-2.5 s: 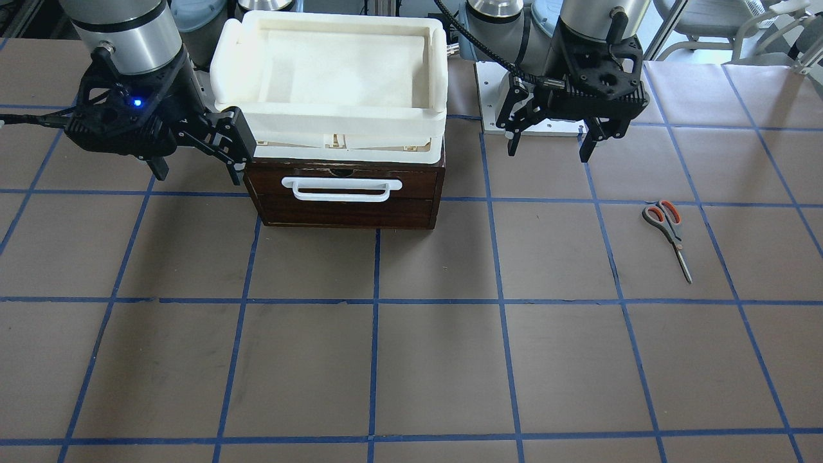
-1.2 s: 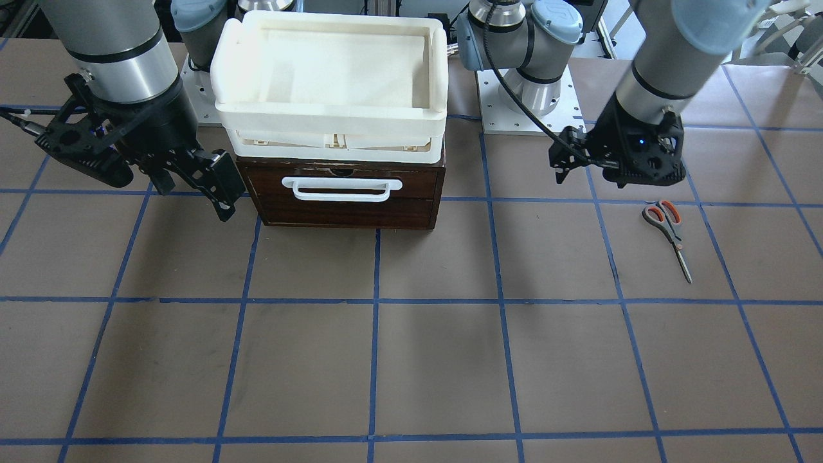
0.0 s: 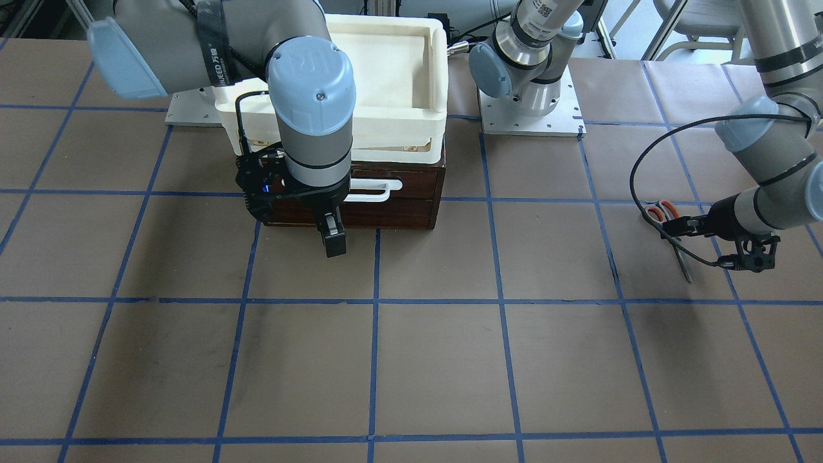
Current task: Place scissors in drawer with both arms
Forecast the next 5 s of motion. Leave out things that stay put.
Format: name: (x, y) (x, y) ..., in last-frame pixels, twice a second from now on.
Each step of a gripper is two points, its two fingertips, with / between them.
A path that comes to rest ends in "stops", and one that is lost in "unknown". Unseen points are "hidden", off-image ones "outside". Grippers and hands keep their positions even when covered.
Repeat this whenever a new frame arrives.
robot's left gripper: (701, 233)/(661, 235) (704, 248)/(666, 255) (686, 236)/(650, 243) (686, 233)/(651, 239) (684, 236)/(654, 240) (675, 239)/(661, 241) (680, 241)/(666, 243) stops
robot's right gripper: (329, 246)/(316, 196) (345, 245)/(336, 195) (345, 237)/(339, 187) (344, 236)/(338, 187) (344, 238)/(339, 189) (345, 235)/(340, 186) (345, 238)/(342, 190) (345, 238)/(341, 190) (345, 240)/(341, 193) (345, 242)/(342, 194) (347, 252)/(342, 204)

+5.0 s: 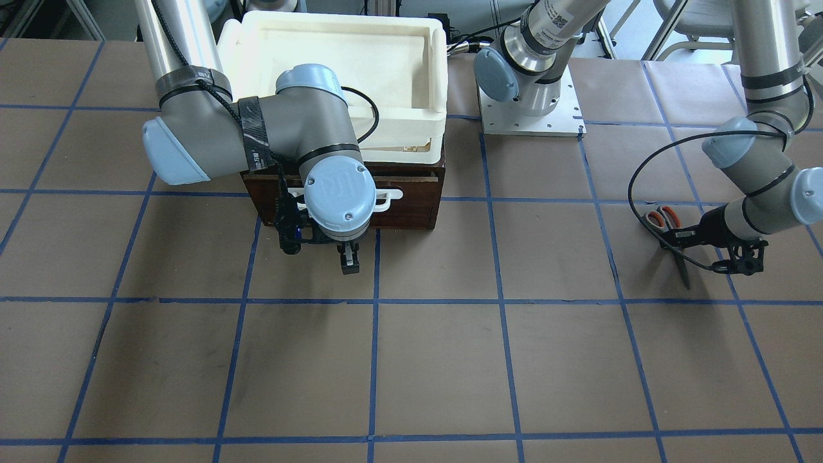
orange-and-grey scissors: (669, 238) (667, 238) (667, 238) (667, 238) (687, 239) (688, 232) (646, 206) (604, 181) (571, 160) (563, 152) (560, 148)
wooden drawer with white handle: (345, 171) (342, 179) (341, 187) (341, 194) (340, 199) (339, 205) (339, 210) (339, 215) (339, 220) (336, 225) (334, 228)
robot's left gripper: (678, 245)/(660, 247) (678, 249)/(660, 250) (682, 249)/(660, 250) (676, 249)/(666, 249) (685, 252)/(675, 252) (719, 245)/(707, 245) (715, 228)/(700, 229) (618, 195)/(601, 197) (582, 165)/(564, 165) (573, 154)/(556, 154) (574, 154)/(556, 154)
robot's right gripper: (347, 251)/(342, 204) (348, 265)/(338, 218) (347, 278)/(333, 231) (347, 291)/(333, 244) (348, 299)/(333, 251) (346, 308)/(330, 260) (346, 319)/(330, 271) (349, 326)/(333, 277) (350, 333)/(333, 284) (340, 339)/(323, 289) (341, 330)/(323, 280)

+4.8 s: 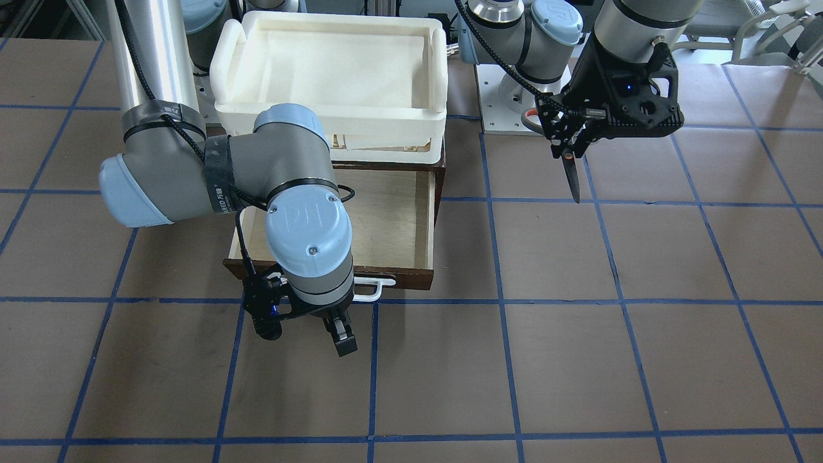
orange-and-grey scissors: (557, 147) (567, 151) (577, 155) (556, 166) (508, 184) (459, 202) (408, 209) (359, 206) (345, 212) (344, 219) (344, 226)
robot's left gripper: (573, 154)/(556, 154) (575, 154)/(557, 154) (575, 164)/(557, 159) (586, 173)/(573, 161) (557, 181)/(551, 167) (469, 212)/(467, 197) (376, 214)/(376, 200) (343, 211)/(345, 198) (330, 217)/(332, 201) (324, 225)/(330, 181) (361, 234)/(352, 185)
robot's right gripper: (340, 335)/(323, 285) (340, 308)/(316, 259) (286, 293)/(237, 257) (252, 269)/(190, 247) (244, 253)/(175, 243) (213, 255)/(142, 247) (207, 252)/(136, 244) (200, 253)/(129, 245) (185, 256)/(113, 247) stops

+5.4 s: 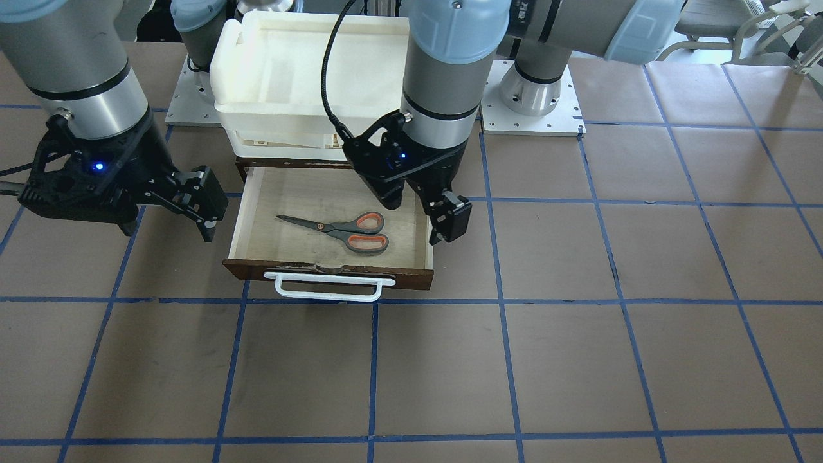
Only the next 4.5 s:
robot's left gripper: (436, 239)/(398, 195) (532, 187)/(470, 163) (587, 151)/(528, 141) (608, 146)/(540, 143) (599, 119)/(534, 119) (596, 115)/(532, 115) stops
robot's right gripper: (209, 238)/(136, 232) (243, 226)/(171, 223) (244, 222)/(173, 219) (245, 221)/(175, 219) (244, 221)/(173, 219) (244, 214)/(173, 211) (244, 201)/(173, 199) (242, 198)/(170, 195) stops

